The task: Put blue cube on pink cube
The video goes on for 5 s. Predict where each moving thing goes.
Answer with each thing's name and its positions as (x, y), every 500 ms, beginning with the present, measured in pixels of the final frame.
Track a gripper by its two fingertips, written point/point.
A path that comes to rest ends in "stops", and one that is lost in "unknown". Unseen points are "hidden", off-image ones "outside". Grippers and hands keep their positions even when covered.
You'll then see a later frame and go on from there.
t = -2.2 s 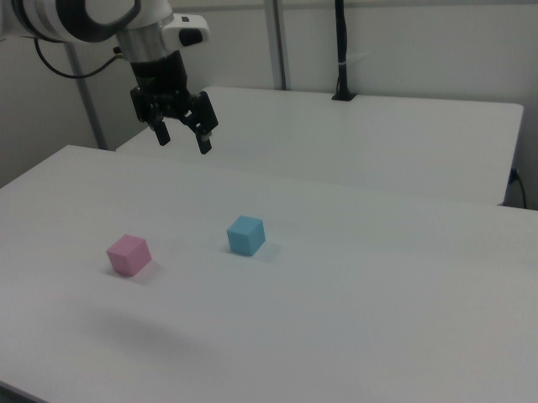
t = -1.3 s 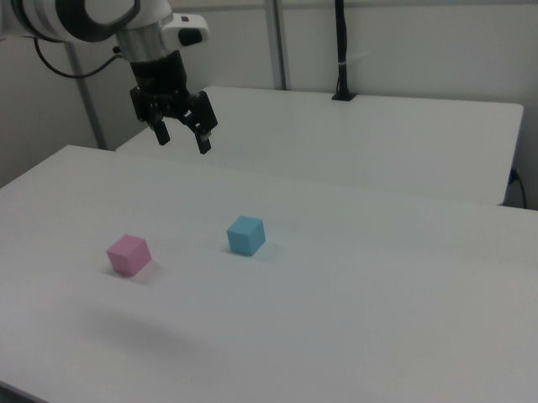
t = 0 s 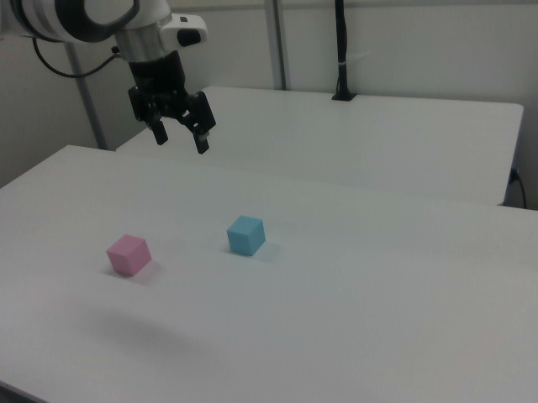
gripper: (203, 151)/(166, 144) (203, 151)/(165, 144) (204, 151)/(165, 144) (201, 152)/(162, 145) (197, 153)/(158, 145) (204, 159)/(167, 148) (224, 174)/(190, 164) (246, 192)/(216, 187) (253, 213)/(223, 208) (259, 226)/(229, 222) (263, 240)/(234, 238)

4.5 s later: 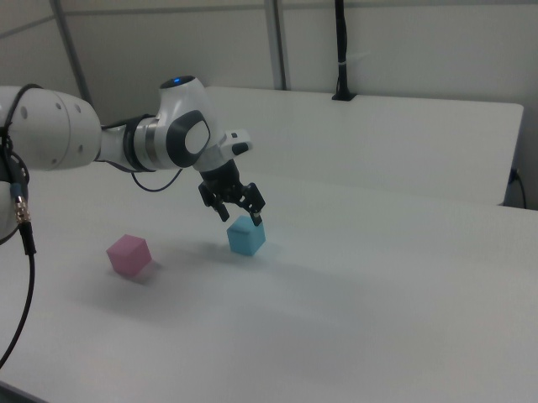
blue cube: (246, 235) (249, 236) (243, 228) (227, 209) (196, 205) (157, 211) (118, 217) (118, 226) (120, 231) (119, 233) (118, 235)
gripper: (258, 225)/(229, 221) (263, 239)/(234, 237) (260, 238)/(242, 236) (243, 216)/(225, 214) (199, 197)/(181, 194) (140, 195)/(122, 191) (115, 219)/(97, 214) (122, 231)/(104, 225) (125, 237)/(110, 231) (125, 239)/(106, 233) (131, 237)/(103, 228)

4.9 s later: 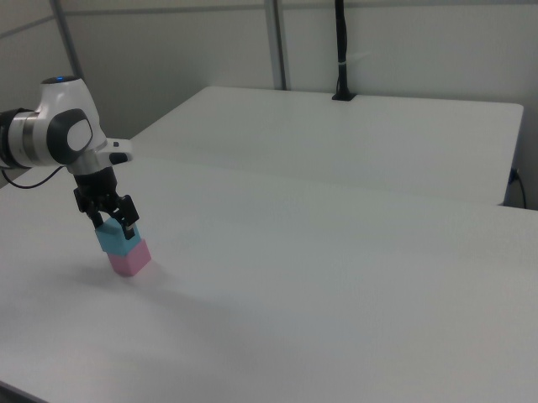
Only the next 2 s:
gripper: (130, 238)/(102, 230) (153, 196)/(127, 186) (184, 158)/(154, 148) (210, 149)/(174, 140) (213, 150)/(176, 141)

